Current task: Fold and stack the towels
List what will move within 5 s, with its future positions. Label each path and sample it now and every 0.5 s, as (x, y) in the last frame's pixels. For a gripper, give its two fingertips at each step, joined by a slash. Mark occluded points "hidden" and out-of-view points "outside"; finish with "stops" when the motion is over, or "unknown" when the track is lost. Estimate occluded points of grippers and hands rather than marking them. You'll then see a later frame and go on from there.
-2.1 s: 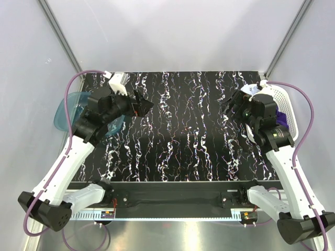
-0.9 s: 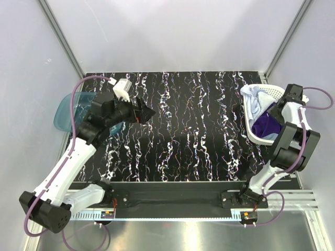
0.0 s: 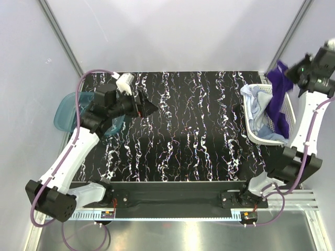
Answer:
purple towel: (278, 99) (229, 105) (205, 131) (207, 131) (207, 132) (206, 133) (206, 133) (202, 118) (195, 89) (189, 122) (185, 117)
left gripper: (159, 109)/(140, 90) (148, 111)/(129, 93) (154, 125)/(140, 107) (171, 128)/(160, 108) (188, 125)/(180, 106) (194, 131)/(190, 117) (193, 135)/(191, 128) (183, 114)/(181, 112) (164, 73)/(163, 71) (156, 86)/(156, 84) (146, 65)/(146, 63)
right gripper: (284, 73)/(286, 75) (208, 91)/(210, 93) (192, 133)/(195, 129) (205, 130)/(208, 119) (208, 132)/(211, 119) (211, 136)/(215, 123) (210, 135)/(214, 127) (216, 114)/(217, 112) (226, 73)/(228, 75) (233, 89)/(234, 91) (218, 60)/(219, 62)

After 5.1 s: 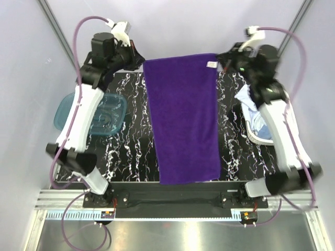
purple towel: (184, 116) (181, 119) (178, 122) (176, 126) (176, 128) stops
left gripper: (145, 62)/(144, 60) (146, 77)/(146, 75) (148, 93)/(147, 91) (148, 111)/(147, 110) (148, 129)/(147, 124) (150, 141)/(147, 129) (151, 143)/(148, 131) (152, 145)/(148, 132) (152, 145)/(148, 135) (151, 147)/(149, 144) (151, 147)/(149, 143)
right gripper: (216, 55)/(217, 58) (212, 73)/(213, 75) (208, 91)/(209, 93) (205, 112)/(206, 114) (203, 132)/(207, 128) (204, 141)/(210, 137) (203, 145)/(209, 143) (204, 149)/(210, 143) (204, 147)/(208, 149) stops

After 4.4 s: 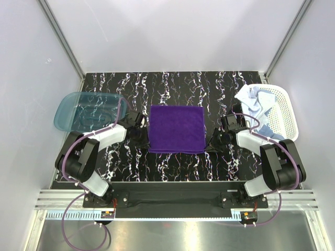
left gripper: (151, 147)/(149, 144) (151, 147)/(149, 144) (151, 146)/(149, 143) (152, 145)/(151, 142) (152, 145)/(151, 143) (152, 144)/(152, 142) (152, 142)/(152, 139) (151, 142)/(150, 140) (149, 153)/(148, 150) (154, 122)/(152, 110) (157, 115)/(156, 108)
right gripper: (204, 150)/(207, 150) (204, 149)/(207, 149) (205, 148)/(207, 148) (205, 146)/(207, 147) (205, 146)/(207, 147) (205, 146)/(207, 147) (205, 143)/(207, 144) (205, 144)/(207, 144) (207, 155)/(209, 156) (206, 129)/(212, 119) (199, 113)/(203, 105)

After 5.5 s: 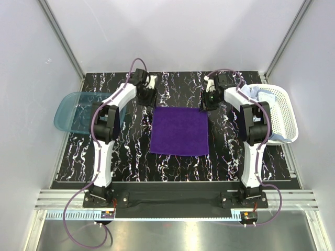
purple towel: (180, 131) (180, 131) (180, 131) (180, 131) (180, 127) (178, 124) (177, 128) (177, 132) stops
left gripper: (155, 108)/(155, 104) (157, 108)/(157, 104) (157, 107)/(158, 103) (157, 107)/(158, 105) (153, 104)/(154, 103) (150, 101)/(151, 100) (148, 112)/(149, 111) (149, 123)/(149, 120) (151, 132)/(150, 125) (154, 141)/(151, 130) (150, 141)/(149, 130)
right gripper: (199, 111)/(202, 104) (202, 111)/(204, 103) (205, 110)/(206, 103) (205, 109)/(206, 107) (205, 105)/(206, 103) (205, 104)/(207, 103) (205, 113)/(207, 112) (205, 122)/(207, 119) (203, 128)/(206, 122) (201, 135)/(205, 124) (205, 140)/(209, 127)

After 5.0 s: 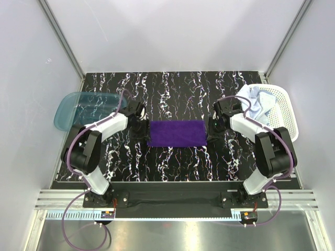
purple towel: (177, 133) (177, 133) (177, 133) (177, 133) (176, 134) (163, 130) (138, 121) (119, 116) (108, 117) (101, 119) (97, 120)
left gripper: (150, 141)/(149, 130) (151, 140)/(149, 129) (150, 135)/(148, 122) (154, 132)/(152, 120) (153, 132)/(152, 124) (141, 124)/(143, 120) (121, 110)/(124, 108) (104, 107)/(107, 105) (94, 109)/(98, 107) (89, 110)/(93, 107) (88, 109)/(94, 106)
right gripper: (206, 140)/(209, 127) (195, 138)/(202, 126) (196, 132)/(203, 120) (197, 132)/(202, 119) (193, 124)/(201, 108) (191, 123)/(199, 105) (191, 123)/(199, 105) (189, 123)/(198, 105) (188, 121)/(197, 102) (187, 119)/(196, 101) (186, 118)/(196, 99)

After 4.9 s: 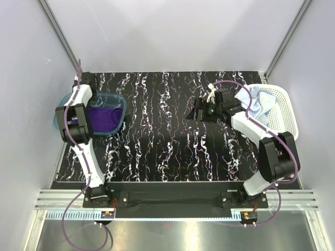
pale blue towel: (256, 106) (256, 106) (256, 106) (256, 106) (256, 106) (256, 106) (256, 106) (256, 102) (260, 99) (258, 104) (258, 104)
left gripper: (86, 109)/(92, 107) (92, 109)/(101, 106) (98, 114)/(109, 109) (103, 117)/(117, 113) (105, 115)/(120, 111) (127, 111)/(125, 97) (140, 110)/(129, 91) (142, 109)/(130, 90) (144, 108)/(131, 89) (145, 109)/(132, 90) (146, 110)/(133, 90)
right gripper: (186, 118)/(196, 100) (186, 117)/(196, 98) (187, 115)/(198, 96) (189, 114)/(200, 95) (193, 114)/(204, 94) (235, 103)/(245, 103) (259, 102)/(265, 108) (268, 92)/(270, 95) (273, 85)/(275, 88) (259, 100)/(267, 109) (252, 101)/(260, 109)

